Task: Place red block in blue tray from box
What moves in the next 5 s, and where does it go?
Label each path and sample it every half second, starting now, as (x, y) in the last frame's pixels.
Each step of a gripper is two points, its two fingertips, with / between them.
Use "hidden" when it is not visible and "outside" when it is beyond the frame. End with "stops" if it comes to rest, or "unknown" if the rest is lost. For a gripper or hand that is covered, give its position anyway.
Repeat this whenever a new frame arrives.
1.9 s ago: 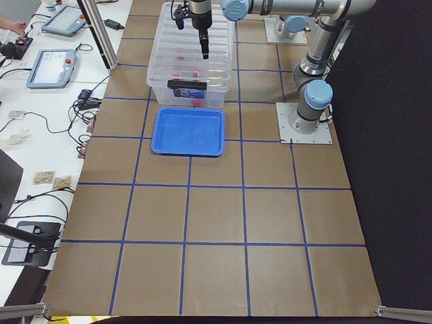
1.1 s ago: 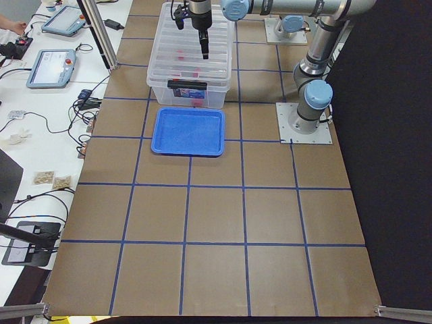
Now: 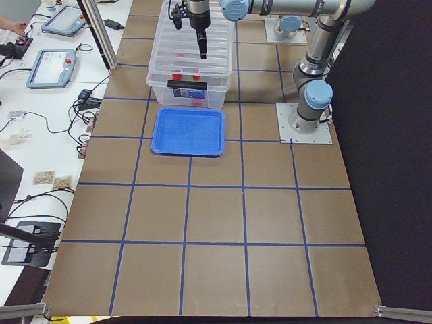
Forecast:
clear plastic box lid: (192, 34) (193, 31) (193, 28) (193, 25) (193, 22) (193, 20) (193, 18) (193, 16) (193, 14) stops
robot's left gripper: (204, 60)/(202, 46) (200, 63)/(198, 49) (201, 62)/(199, 49) (201, 63)/(200, 50) (203, 67)/(202, 54) (202, 69)/(202, 56) (201, 70)/(201, 57) (200, 73)/(201, 60) (201, 75)/(202, 62) (202, 83)/(203, 72) (204, 87)/(204, 76)
robot's right gripper: (197, 8)/outside (197, 5)/outside (197, 3)/outside (198, 1)/outside outside outside stops

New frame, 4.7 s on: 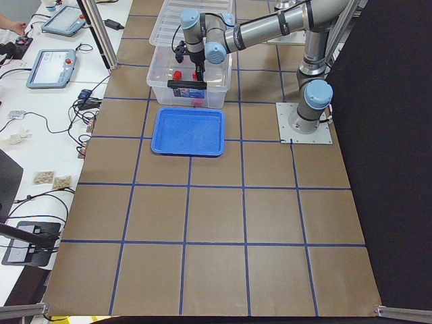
red block: hidden hidden hidden hidden hidden hidden hidden (197, 80) (194, 84) (190, 88) (190, 110)
robot's left gripper: (203, 85)/(204, 74) (203, 89)/(204, 79) (202, 94)/(203, 84) (203, 97)/(203, 87) (203, 98)/(203, 91) (203, 97)/(203, 93) (200, 89)/(201, 86) (198, 70)/(198, 66) (192, 72)/(192, 68) (190, 101)/(190, 96) (190, 124)/(191, 119)

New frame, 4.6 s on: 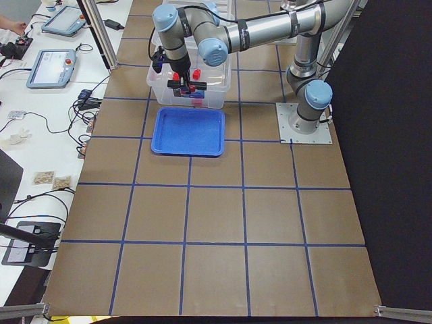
red block: (190, 88) (191, 114) (191, 126) (191, 130) stops
robot's left gripper: (190, 106)/(190, 101) (191, 126)/(192, 121) (193, 133)/(194, 129) (191, 138)/(193, 129) (187, 132)/(191, 117) (191, 95)/(192, 81) (204, 63)/(205, 49) (214, 60)/(216, 46) (219, 60)/(221, 46) stops

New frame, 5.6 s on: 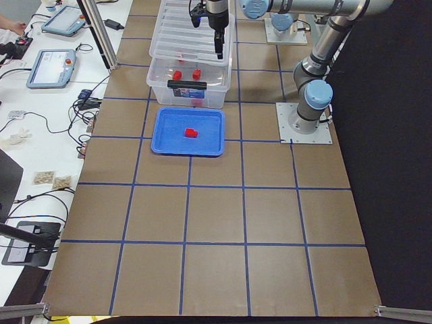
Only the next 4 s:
clear plastic box lid: (192, 23) (192, 26) (192, 30) (191, 34) (190, 37) stops
robot's right gripper: outside outside outside (200, 2)/outside (199, 4)/outside (199, 5)/outside outside outside outside

